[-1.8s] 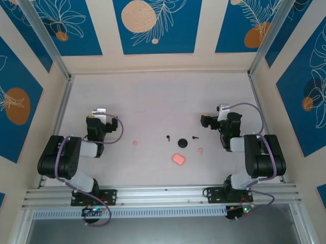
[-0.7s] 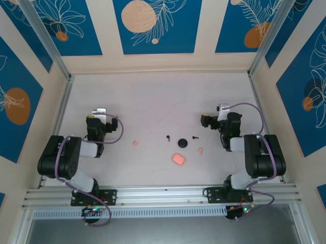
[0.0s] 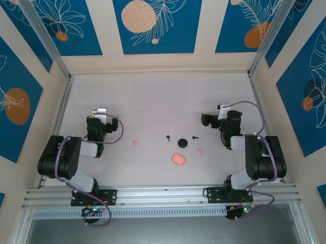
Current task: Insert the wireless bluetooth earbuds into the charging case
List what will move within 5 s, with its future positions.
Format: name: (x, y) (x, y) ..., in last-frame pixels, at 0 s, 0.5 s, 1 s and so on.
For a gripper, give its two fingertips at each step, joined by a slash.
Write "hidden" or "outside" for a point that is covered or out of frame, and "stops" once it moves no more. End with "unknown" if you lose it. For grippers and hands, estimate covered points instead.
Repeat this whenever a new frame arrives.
pink charging case: (178, 159) (178, 159) (178, 159) (178, 159) (178, 159) (177, 159) (173, 145) hidden (153, 130) stops
robot's left gripper: (96, 116)/(113, 116) (97, 114)/(113, 115) (124, 114)/(135, 117) (121, 139)/(132, 141) (121, 140)/(132, 142) (122, 141)/(132, 143) (132, 137)/(139, 139) (144, 131)/(149, 137) (150, 130)/(154, 136) (151, 128)/(154, 133) (152, 127)/(155, 132)
robot's right gripper: (205, 114)/(220, 113) (205, 105)/(220, 109) (187, 151)/(201, 157) (177, 157)/(190, 164) (172, 156)/(186, 163) (172, 158)/(182, 162) (171, 146)/(181, 150) (160, 126)/(167, 129) (153, 125)/(160, 128) (150, 127)/(157, 130) (149, 128)/(156, 130)

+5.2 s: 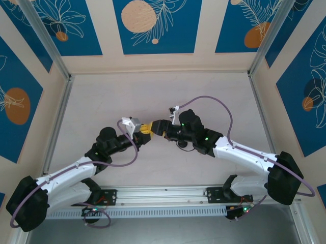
pink charging case: (151, 130) (156, 130) (161, 133) (162, 134) (162, 134) (162, 136) (162, 139) (159, 142) (158, 142) (159, 140) (160, 139)
robot's left gripper: (152, 128)/(154, 131) (155, 131)/(156, 133) (160, 135)/(161, 137) (162, 137)/(162, 139) (162, 136)/(162, 138) (159, 133)/(161, 143) (156, 138)/(158, 149) (156, 139)/(158, 148) (157, 139)/(159, 147) (158, 141)/(159, 144) (159, 139)/(159, 142)
robot's right gripper: (150, 127)/(156, 130) (156, 126)/(165, 127) (175, 131)/(180, 120) (172, 139)/(171, 128) (166, 138)/(165, 131) (167, 137)/(167, 133) (166, 140)/(165, 136) (163, 143)/(162, 140) (162, 143)/(161, 140) (162, 145)/(160, 136) (165, 139)/(164, 129)

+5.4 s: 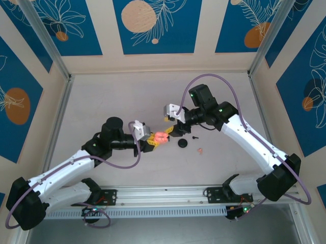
pink charging case: (161, 137) (145, 128) (129, 120) (120, 119) (112, 119) (104, 120) (103, 120) (104, 120) (106, 120) stops
pink earbud: hidden hidden (135, 143) hidden hidden hidden hidden hidden hidden hidden (154, 152)
robot's left gripper: (159, 140)/(159, 143) (152, 133)/(153, 135) (129, 121)/(131, 122) (113, 122)/(115, 122) (105, 123)/(108, 123) (104, 124)/(106, 123) (104, 123)/(106, 123) (105, 123)/(107, 123) (107, 123)/(109, 123) stops
robot's right gripper: (166, 131)/(165, 121) (168, 123)/(170, 114) (164, 130)/(167, 123) (151, 147)/(149, 139) (137, 142)/(135, 136) (136, 146)/(134, 140) (135, 145)/(134, 141) (138, 145)/(137, 143) (149, 149)/(150, 147) (151, 153)/(156, 150) (154, 138)/(162, 137)

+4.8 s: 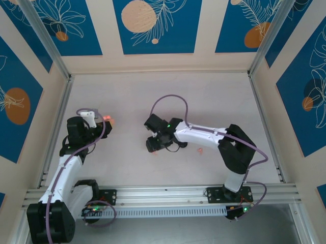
pink charging case: (108, 120) (109, 120) (109, 120) (109, 120) (109, 120) (122, 122) (138, 124) (149, 124) (159, 125) (160, 123) (160, 122)
pink earbud: (154, 152) (154, 152) (154, 152) (154, 152) (155, 152) hidden hidden hidden (164, 123) (160, 123) (159, 123)
robot's left gripper: (109, 123)/(111, 123) (110, 124)/(112, 123) (110, 124)/(112, 124) (110, 124)/(112, 124) (110, 124)/(112, 123) (114, 124)/(116, 124) (140, 128)/(141, 130) (157, 133)/(159, 135) (160, 127)/(161, 130) stops
robot's right gripper: (151, 148)/(159, 145) (154, 143)/(162, 142) (151, 149)/(159, 148) (151, 152)/(158, 151) (152, 152)/(157, 151) (154, 151)/(157, 151) (166, 134)/(169, 135) (167, 120)/(170, 120) (164, 123)/(166, 122) (160, 121)/(163, 121) (159, 121)/(162, 121)

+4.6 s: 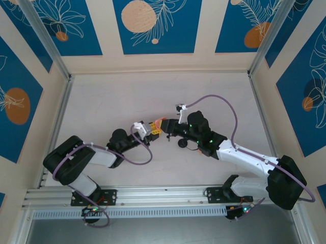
pink charging case: (160, 123) (160, 122) (160, 121) (160, 121) (160, 121) (159, 121) (158, 121) (158, 122) (158, 124) (157, 128) (156, 131)
pink earbud: (159, 123) (158, 123) (158, 123) (157, 123) (157, 123) (157, 122) (156, 122) (156, 123) (156, 125) (155, 130) (154, 132)
robot's left gripper: (160, 126)/(162, 128) (160, 125)/(162, 128) (160, 124)/(161, 127) (160, 124)/(161, 127) (159, 125)/(161, 127) (159, 125)/(160, 127) (158, 124)/(160, 127) (158, 124)/(160, 127) (157, 127)/(159, 130) (156, 131)/(158, 134) (155, 133)/(157, 136)
robot's right gripper: (160, 122)/(162, 122) (159, 121)/(161, 121) (158, 122)/(160, 122) (158, 122)/(161, 123) (158, 122)/(162, 123) (158, 122)/(163, 123) (158, 122)/(163, 122) (161, 122)/(166, 122) (169, 120)/(174, 120) (183, 126)/(189, 127) (193, 135)/(201, 137)

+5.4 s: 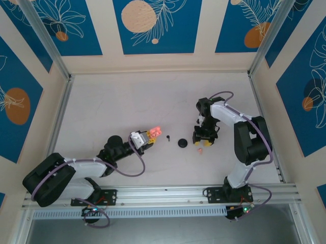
pink charging case: (155, 132) (154, 133) (153, 133) (153, 133) (157, 136) (166, 137) (166, 136) (167, 134) stops
pink earbud: (153, 134) (152, 134) (151, 134) (151, 134) (155, 138) (164, 139) (164, 137) (165, 135) stops
pink earbud: (200, 150) (200, 150) (200, 150) (200, 150) (199, 143) hidden hidden hidden hidden (169, 132) (169, 133)
robot's left gripper: (154, 135)/(155, 137) (153, 135)/(154, 137) (152, 135)/(154, 138) (152, 135)/(154, 138) (156, 139)/(157, 141) (164, 140)/(166, 142) (166, 137)/(168, 140) (167, 137)/(168, 139) (167, 135)/(168, 138) (166, 134)/(168, 137) (162, 139)/(164, 141)
robot's right gripper: (197, 145)/(205, 145) (197, 150)/(205, 150) (197, 151)/(203, 151) (198, 151)/(202, 151) (195, 143)/(199, 142) (180, 133)/(185, 132) (176, 133)/(180, 132) (172, 129)/(177, 128) (171, 130)/(176, 129) (170, 131)/(174, 130) (181, 133)/(185, 133)

